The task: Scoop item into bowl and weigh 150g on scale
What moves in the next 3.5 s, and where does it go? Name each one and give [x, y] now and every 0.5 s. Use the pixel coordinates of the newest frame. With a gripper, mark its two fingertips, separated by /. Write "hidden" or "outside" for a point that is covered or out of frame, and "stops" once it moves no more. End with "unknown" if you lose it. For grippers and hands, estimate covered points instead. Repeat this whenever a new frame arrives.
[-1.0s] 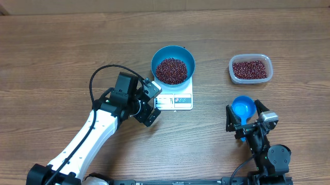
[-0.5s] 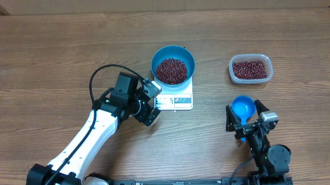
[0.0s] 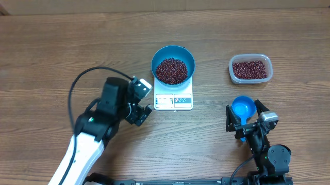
robot's left gripper: [127, 90]/[148, 107] [95, 80]/[124, 93] [84, 90]/[116, 97] [91, 105]/[119, 111] stops

